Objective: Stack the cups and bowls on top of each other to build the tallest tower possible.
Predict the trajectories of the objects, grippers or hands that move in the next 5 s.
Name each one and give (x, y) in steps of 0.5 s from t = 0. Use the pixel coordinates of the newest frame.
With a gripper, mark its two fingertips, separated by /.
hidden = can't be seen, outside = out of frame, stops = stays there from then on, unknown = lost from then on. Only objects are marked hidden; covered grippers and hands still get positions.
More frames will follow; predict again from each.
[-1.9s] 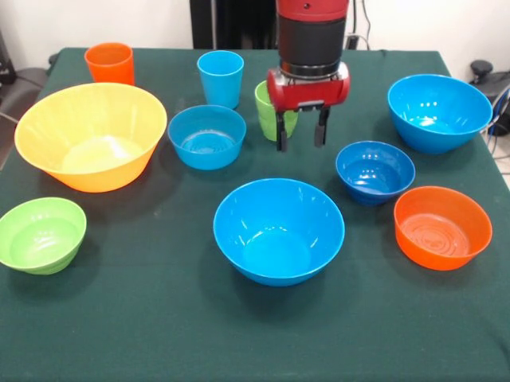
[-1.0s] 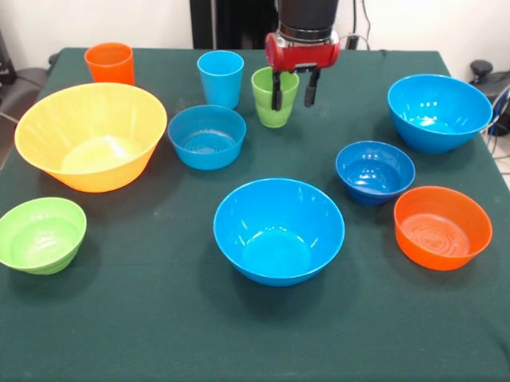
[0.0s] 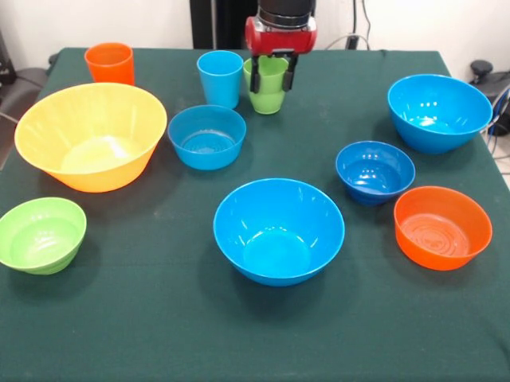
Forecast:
gripper: (285, 89)/(262, 90) (279, 87)/(255, 87) (285, 86)/(261, 87) (287, 86)/(263, 87) (286, 84)/(261, 84) (276, 84)/(276, 84) (280, 84)/(280, 84) (292, 84)/(274, 84) (281, 77)/(252, 77) (244, 62)/(215, 61) (213, 72)/(179, 73)

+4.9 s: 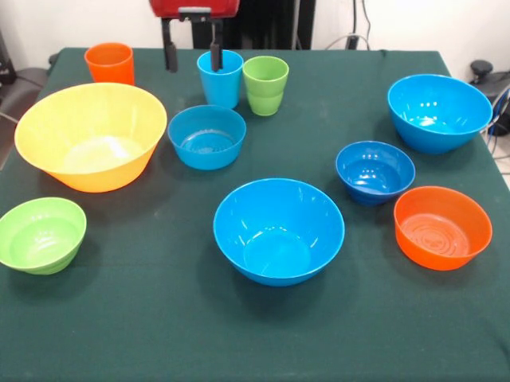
gripper: (214, 70)/(181, 70) (211, 105)/(177, 108) (219, 144)/(187, 151) (219, 155)/(189, 163) (198, 149)/(167, 156) (158, 102)/(124, 106) (160, 88)/(125, 92) (180, 100)/(148, 105) (203, 118)/(175, 126) (208, 129)/(182, 138) (202, 137)/(175, 145)

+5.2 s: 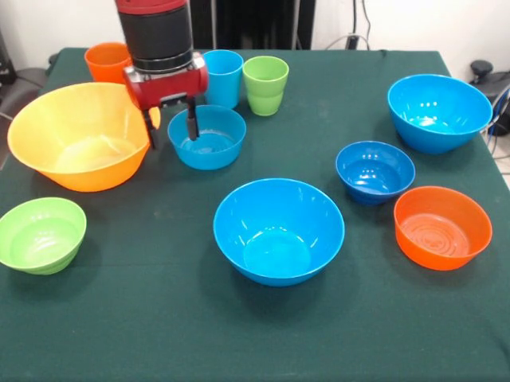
large yellow bowl: (84, 135) (66, 131) (57, 129) stops
gripper: (193, 138)/(166, 146) (162, 131)/(133, 138) (145, 130)/(116, 137) (146, 130)/(117, 137) (136, 121)/(105, 128) (99, 87)/(64, 91) (102, 88)/(67, 92) (120, 99)/(87, 105) (131, 114)/(101, 120) (137, 122)/(108, 129) (143, 124)/(114, 131)

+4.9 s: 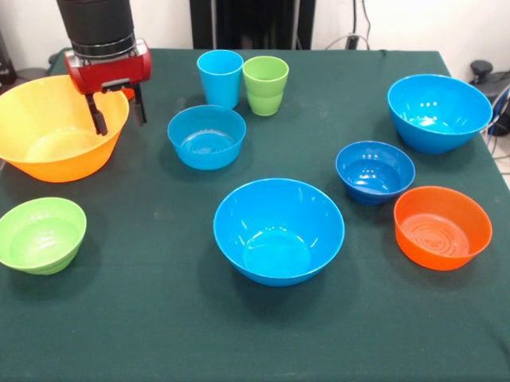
large yellow bowl: (56, 128) (63, 132) (71, 137) (76, 140) (76, 140) (70, 142) (70, 142) (70, 142) (66, 142) stops
gripper: (140, 124)/(111, 130) (155, 126)/(127, 134) (169, 128)/(146, 135) (158, 131)/(158, 131) (158, 131)/(158, 131) (169, 128)/(147, 135) (171, 127)/(145, 135) (169, 128)/(142, 135) (147, 130)/(120, 136) (145, 129)/(118, 136) (142, 131)/(115, 138)

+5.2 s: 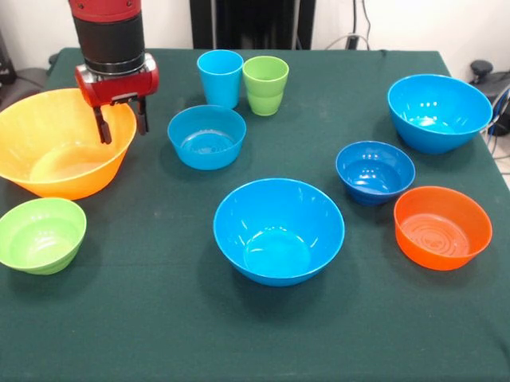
large yellow bowl: (62, 142) (62, 142) (61, 142) (61, 142) (63, 130) (105, 91) (190, 52) (275, 15) (313, 8) (310, 20) (295, 13)
gripper: (143, 133)/(116, 140) (149, 138)/(126, 145) (135, 139)/(127, 141) (135, 139)/(127, 141) (126, 123)/(126, 123) (178, 69)/(178, 69) (257, 25)/(257, 25) outside outside (380, 2)/(380, 2) outside

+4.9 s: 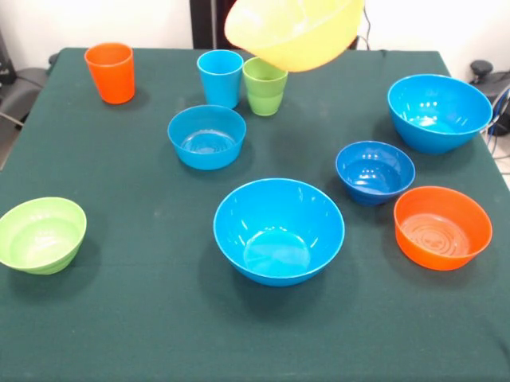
large yellow bowl: (296, 15) (295, 4) (286, 0) (287, 38) (292, 80) (299, 114) (300, 131) (287, 136) (275, 130) (292, 103) (304, 82)
large blue bowl: (279, 232) (279, 232) (279, 232) (279, 232) (279, 232) (279, 233) (277, 241) (273, 251) stops
gripper: outside outside outside (353, 16)/(353, 16) (357, 73)/(357, 73) (369, 107)/(369, 107) (371, 131)/(371, 131) (360, 133)/(360, 133) (345, 124)/(345, 124) (370, 94)/(370, 94) (393, 70)/(393, 70)

